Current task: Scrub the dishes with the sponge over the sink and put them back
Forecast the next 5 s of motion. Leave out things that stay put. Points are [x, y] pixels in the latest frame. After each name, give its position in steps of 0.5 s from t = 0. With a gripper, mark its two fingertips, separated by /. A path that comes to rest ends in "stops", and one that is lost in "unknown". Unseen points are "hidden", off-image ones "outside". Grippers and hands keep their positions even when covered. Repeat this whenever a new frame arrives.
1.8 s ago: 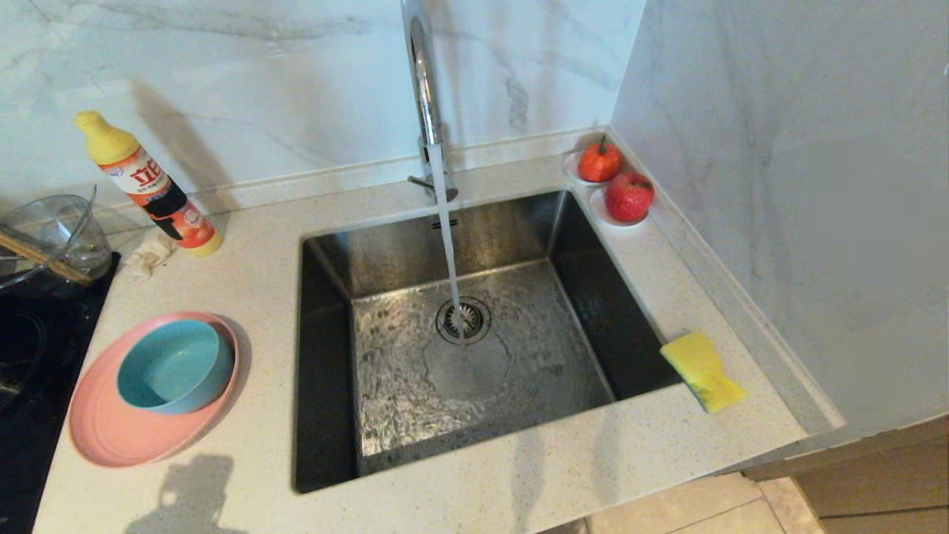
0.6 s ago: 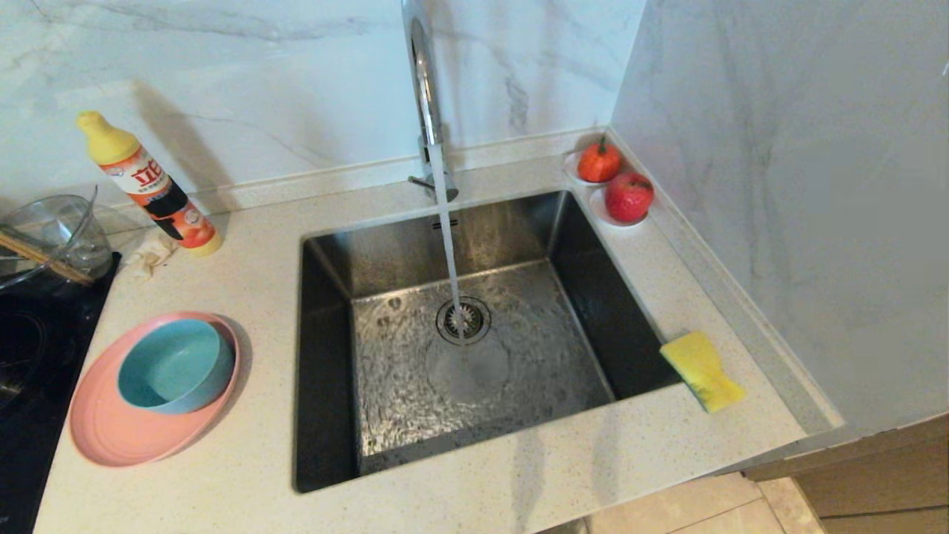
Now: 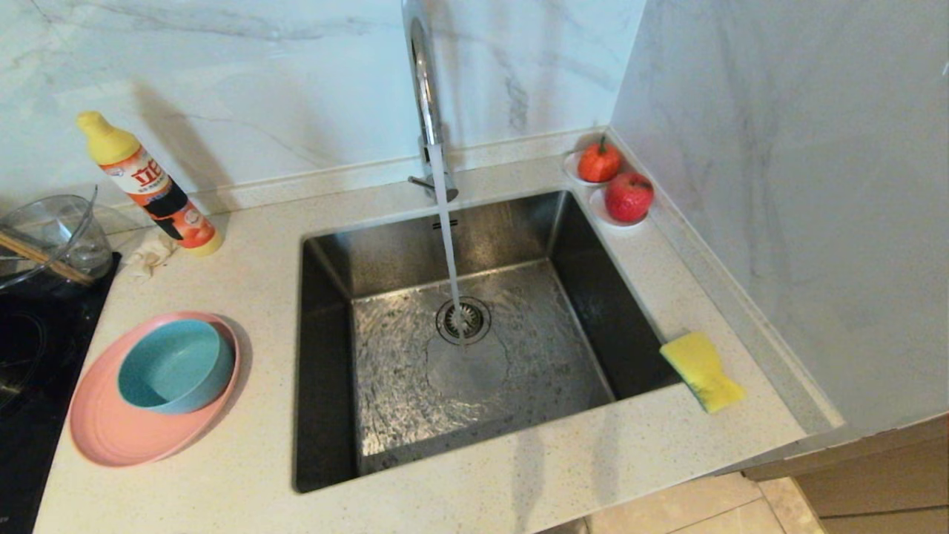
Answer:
robot's right gripper: outside outside outside outside [907, 334]/[908, 334] [799, 371]/[800, 371] [741, 400]/[774, 392] [716, 426]/[772, 409] [694, 431]/[756, 412] [682, 422]/[745, 402] [687, 402]/[750, 380]

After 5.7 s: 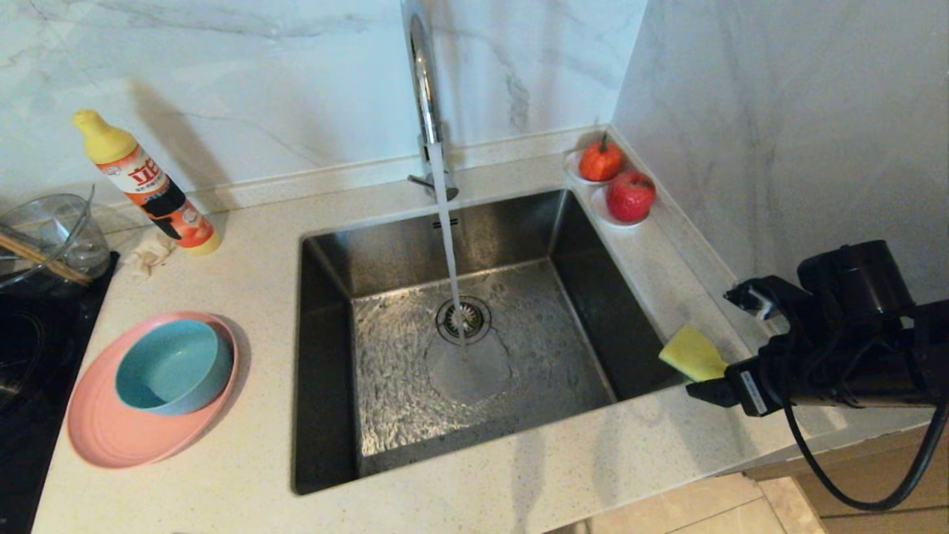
yellow sponge: [700, 362] [701, 362] [701, 362] [698, 363] [696, 366] [694, 370] [695, 368] [702, 359] [705, 347] [698, 336] [667, 342]
robot's right gripper: [690, 387]/[753, 366] [679, 370]/[738, 348] [682, 388]/[740, 362] [676, 394]/[734, 369] [676, 405]/[735, 380] [685, 408]/[739, 384] [709, 405]/[717, 401] [713, 397]/[714, 396] [725, 373]/[726, 372] [718, 369]/[719, 369] [686, 379]/[687, 378]

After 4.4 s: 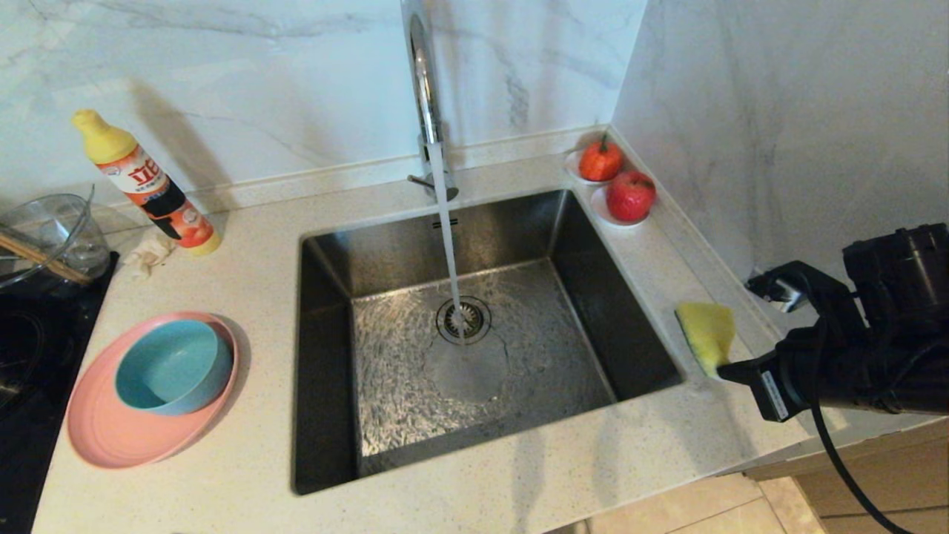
yellow sponge: [704, 335] [672, 339] [651, 353] [629, 364] [609, 349] [577, 341] [558, 353] [549, 359] stops
robot's left gripper: outside outside outside outside outside outside outside outside outside outside [98, 347]/[100, 346]
robot's right gripper: [722, 369]/[723, 369] [691, 376]/[692, 375] [667, 397]/[668, 396] [645, 419]/[646, 418] [626, 393]/[627, 392] [585, 379]/[587, 378] [561, 399]/[562, 398] [559, 408]/[560, 407] [559, 401]/[561, 400] [557, 405]/[559, 404] [552, 408]/[553, 406]

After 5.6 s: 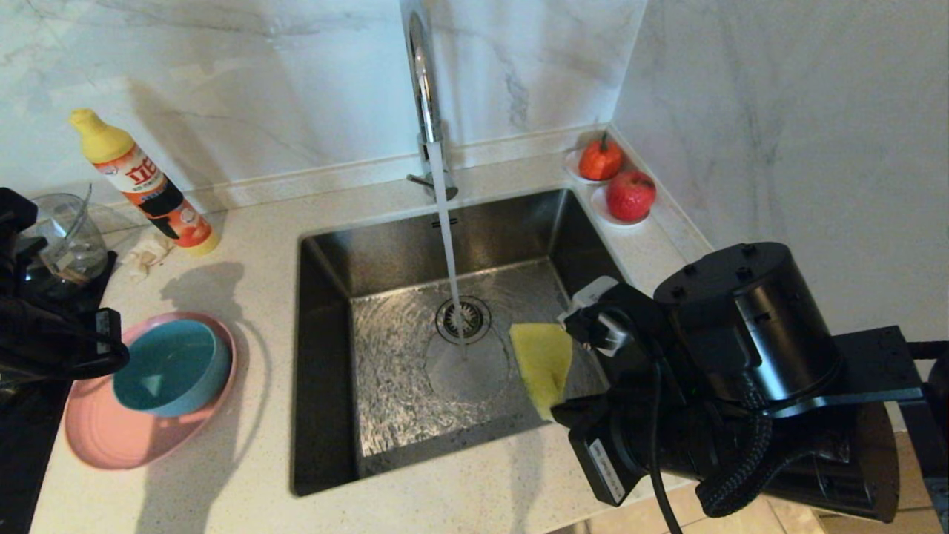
yellow sponge: [541, 365] [543, 366] [544, 368] [541, 366] [543, 365] [541, 361] [544, 361] [548, 358] [552, 356] [553, 362] [562, 358]
blue bowl: [176, 366] [176, 366] [176, 366] [176, 366] [176, 366] [176, 366] [174, 367] [168, 359] [160, 334] [121, 260] [231, 260]
robot's left gripper: [108, 360]/[109, 360] [106, 356]/[108, 355] [97, 368]/[151, 341] [81, 389]/[158, 349] [94, 409]/[177, 365] [103, 406]/[185, 359] [115, 400]/[176, 365] [149, 382]/[152, 380] [129, 362]/[132, 360] [87, 294]/[90, 293] [232, 262]/[235, 260]
robot's right gripper: [552, 411]/[553, 410] [551, 411]/[553, 410] [553, 413]/[554, 412] [551, 411]/[553, 410] [552, 409]/[553, 408] [550, 405]/[552, 404] [553, 402]/[554, 401] [556, 402]/[558, 401] [558, 399]/[560, 398] [562, 406]/[563, 405] [576, 401]/[577, 400]

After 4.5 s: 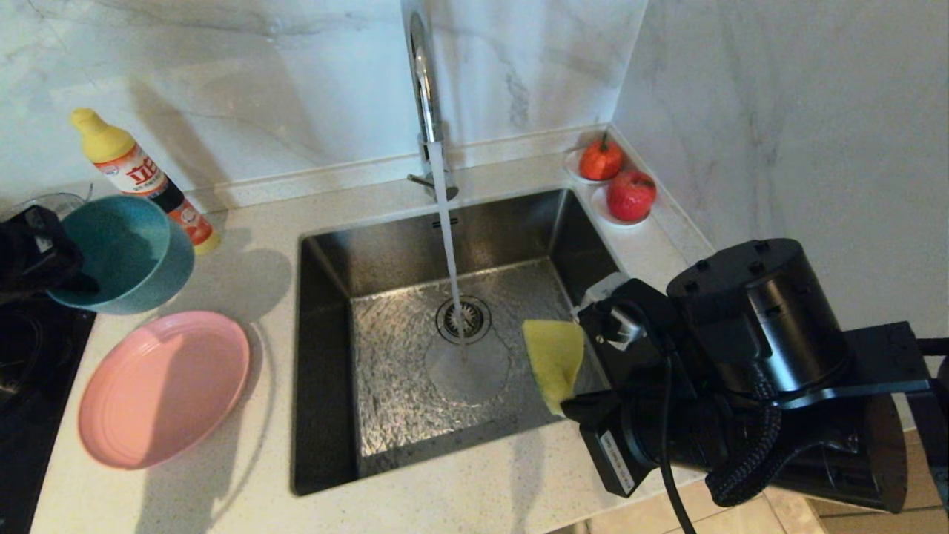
yellow sponge: [553, 362] [563, 358] [572, 355] [568, 349] [571, 350] [572, 345] [576, 339] [577, 337] [576, 339] [583, 346] [592, 369]
blue bowl: [119, 255] [239, 260] [359, 266] [395, 280] [420, 280] [430, 284] [438, 290] [441, 292] [433, 290] [389, 272] [373, 242]
robot's left gripper: [92, 289]/[95, 287] [243, 263]/[245, 262] [332, 290]/[334, 289] [371, 306]/[373, 305] [397, 304]/[399, 303] [408, 310]/[410, 308] [415, 313]/[417, 312] [416, 314]/[418, 313] [408, 317]/[410, 316] [352, 295]/[354, 294] [330, 241]/[333, 241]
robot's right gripper: [562, 406]/[564, 405] [577, 400]/[578, 399] [578, 400]/[580, 399] [574, 395]/[575, 394] [575, 397]/[577, 396] [577, 393]/[579, 392] [578, 386]/[580, 385] [581, 382]/[583, 381] [580, 383]/[581, 382] [588, 391]/[590, 391] [601, 420]/[602, 419]

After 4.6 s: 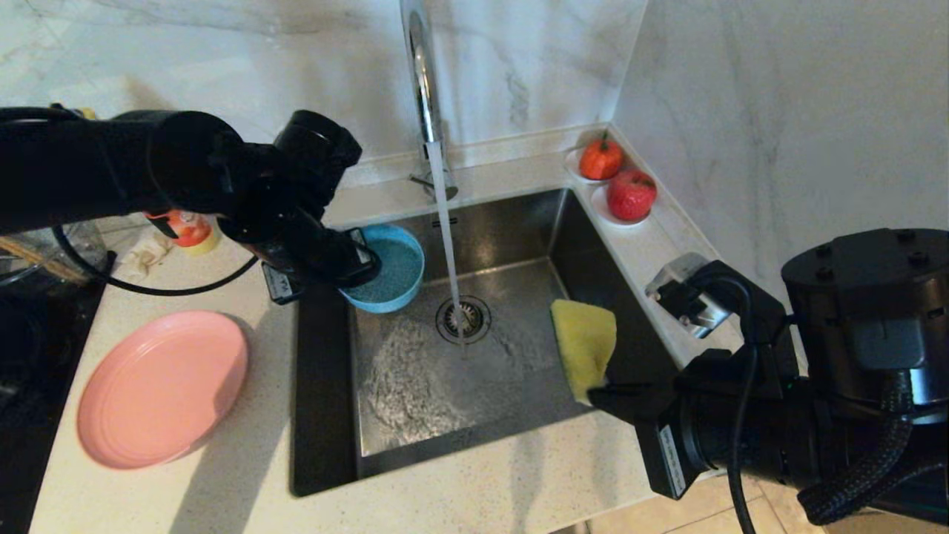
yellow sponge: [584, 347] [593, 375] [601, 393] [603, 397] [598, 407] [598, 420] [598, 431] [596, 428] [601, 426] [624, 445] [657, 451]
blue bowl: [380, 268] [371, 235] [360, 197] [343, 164] [328, 145] [311, 116] [286, 90] [263, 91] [266, 158] [301, 272] [348, 326]
robot's left gripper: [345, 285]/[347, 284] [331, 234]/[333, 233] [331, 198]/[334, 198] [309, 164]/[312, 164] [292, 138]/[295, 138] [277, 102]/[280, 102] [253, 85]/[257, 85] [210, 56]/[214, 56] [227, 132]/[231, 133] [284, 253]/[287, 254] [325, 291]/[327, 292]
robot's right gripper: [590, 394]/[591, 393] [602, 426]/[604, 425] [617, 446]/[618, 444] [617, 451]/[618, 449] [610, 462]/[611, 461] [612, 471]/[613, 469] [613, 484]/[615, 482] [609, 485]/[610, 483] [610, 468]/[611, 466] [655, 516]/[656, 513] [710, 533]/[710, 530]

